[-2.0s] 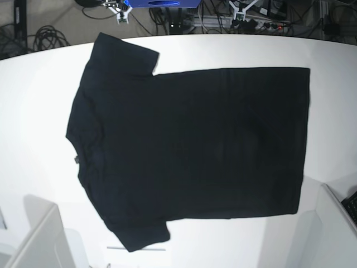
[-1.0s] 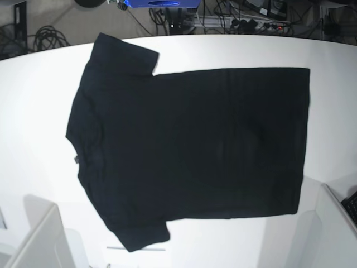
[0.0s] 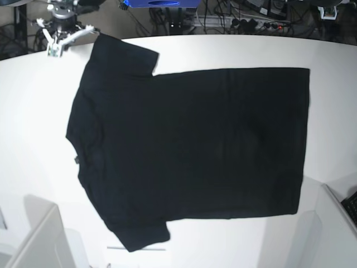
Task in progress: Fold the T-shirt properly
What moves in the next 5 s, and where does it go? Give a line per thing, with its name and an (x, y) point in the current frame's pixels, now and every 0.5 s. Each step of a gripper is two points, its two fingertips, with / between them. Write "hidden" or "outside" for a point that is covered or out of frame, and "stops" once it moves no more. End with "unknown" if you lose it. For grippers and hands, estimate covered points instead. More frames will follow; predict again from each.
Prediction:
black T-shirt: (187, 143) (187, 143) (187, 143) (187, 143) (187, 143) (187, 143) (187, 139) (186, 131) (187, 133) (187, 140) (187, 148)
robot's left gripper: (324, 38)/(324, 38) (323, 54)/(323, 54) (329, 66)/(312, 68) (340, 69)/(325, 72) (318, 69)/(305, 73) (304, 84)/(296, 87) (299, 79)/(298, 79) (299, 65)/(298, 65) (303, 80)/(303, 80) (300, 93)/(300, 93) (303, 100)/(303, 100)
robot's right gripper: (63, 53)/(63, 53) (90, 79)/(77, 75) (81, 77)/(68, 68) (102, 75)/(88, 68) (96, 67)/(96, 67) (95, 67)/(95, 67) (93, 67)/(93, 67) (93, 54)/(93, 54) (90, 78)/(90, 78) (81, 105)/(81, 105) (82, 120)/(82, 120)

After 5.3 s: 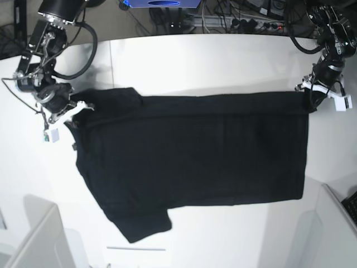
black T-shirt: (187, 152) (190, 154) (191, 157) stops
robot's left gripper: (306, 110)/(306, 110) (311, 116)/(310, 116) (316, 123)/(316, 124) (314, 130)/(313, 130) (317, 136)/(316, 137) (312, 138)/(312, 138) (314, 152)/(308, 161) (329, 170)/(322, 180) (344, 110)/(335, 117) (327, 99)/(318, 107) (320, 109)/(312, 117)
robot's right gripper: (81, 130)/(81, 130) (97, 142)/(96, 142) (99, 153)/(99, 153) (108, 157)/(108, 157) (108, 161)/(107, 161) (109, 157)/(109, 156) (110, 167)/(98, 162) (79, 171)/(69, 164) (64, 122)/(56, 111) (78, 104)/(73, 93) (85, 114)/(78, 104)

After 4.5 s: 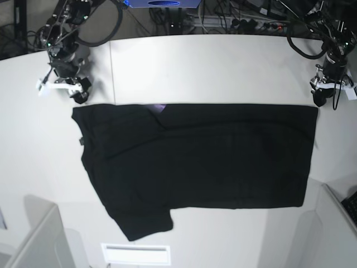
black T-shirt: (192, 159) (192, 159) (192, 159) (189, 156) (192, 154) (191, 131) (191, 111) (191, 102) stops
robot's left gripper: (327, 99)/(318, 107) (320, 109)/(312, 117) (318, 116)/(311, 124) (311, 121)/(310, 122) (324, 121)/(323, 122) (328, 94)/(327, 95) (325, 76)/(324, 77) (321, 63)/(320, 64) (332, 57)/(316, 64) outside/(355, 105) outside/(343, 138)
robot's right gripper: (78, 104)/(73, 93) (85, 114)/(78, 104) (89, 122)/(83, 112) (82, 117)/(82, 117) (76, 126)/(76, 125) (76, 99)/(75, 98) (71, 72)/(70, 71) (70, 66)/(70, 65) (70, 68)/(62, 58) (56, 120)/(47, 111) (85, 172)/(73, 165)

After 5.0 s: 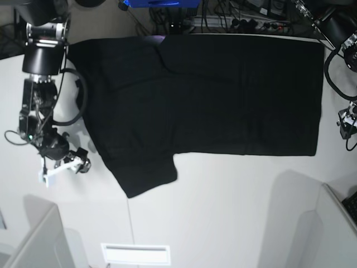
black T-shirt: (193, 100) (193, 100) (193, 100) (193, 100) (193, 100) (193, 100) (193, 100) (193, 101) (193, 101) (195, 97) (197, 93)
robot's left gripper: outside/(343, 138) outside/(342, 131) outside/(341, 126) (341, 144)/(322, 151) (321, 152)/(303, 159) (315, 153)/(308, 156) (308, 154)/(308, 154) (313, 160)/(312, 160) (314, 155)/(313, 156) (322, 149)/(321, 149) (325, 145)/(324, 145)
robot's right gripper: (85, 172)/(73, 165) (107, 177)/(94, 172) (118, 177)/(107, 173) (114, 173)/(113, 173) (114, 173)/(113, 173) (113, 172)/(113, 172) (112, 173)/(112, 173) (111, 182)/(110, 182) (101, 183)/(100, 183) (97, 170)/(97, 170) (86, 159)/(86, 159)

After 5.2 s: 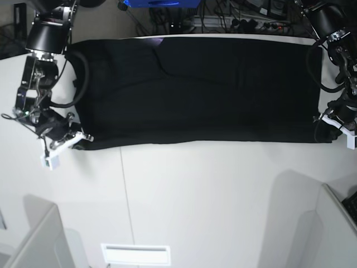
black T-shirt: (198, 91) (198, 87) (198, 82) (198, 78) (198, 75) (199, 73) (199, 74) (199, 74) (198, 91) (196, 105) (193, 108)
robot's left gripper: (328, 140)/(328, 141) (327, 130)/(326, 130) (327, 128)/(326, 128) (332, 117)/(331, 117) (332, 101)/(332, 101) (332, 100)/(331, 100) (354, 97)/(333, 97) (315, 90)/(314, 90) (311, 94)/(311, 94) (303, 129)/(303, 129) (345, 126)/(345, 126)
robot's right gripper: (83, 151)/(82, 151) (83, 132)/(83, 131) (83, 120)/(83, 119) (79, 101)/(79, 101) (86, 80)/(86, 80) (86, 77)/(85, 77) (85, 85)/(78, 80) (100, 93)/(99, 93) (105, 101)/(105, 100) (99, 121)/(99, 121) (94, 125)/(94, 125)

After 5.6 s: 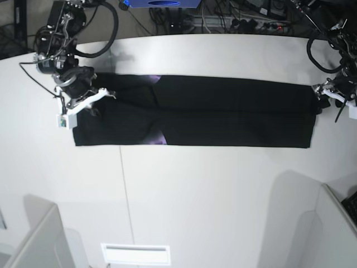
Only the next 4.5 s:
black T-shirt: (191, 111) (191, 111) (194, 110) (205, 109) (199, 109) (190, 109) (184, 109) (177, 109) stops
robot's left gripper: (336, 110)/(314, 115) (314, 122)/(298, 126) (306, 120)/(304, 120) (321, 122)/(320, 122) (307, 118)/(305, 117) (274, 113)/(272, 112) (246, 116)/(245, 116) (226, 122)/(224, 122) (215, 120)/(213, 120) (210, 117)/(208, 117)
robot's right gripper: (100, 118)/(99, 118) (104, 114)/(103, 114) (104, 108)/(103, 108) (100, 103)/(100, 103) (100, 104)/(100, 103) (100, 104)/(100, 104) (100, 104)/(100, 104) (101, 102)/(101, 102) (101, 105)/(101, 105) (101, 106)/(101, 106)

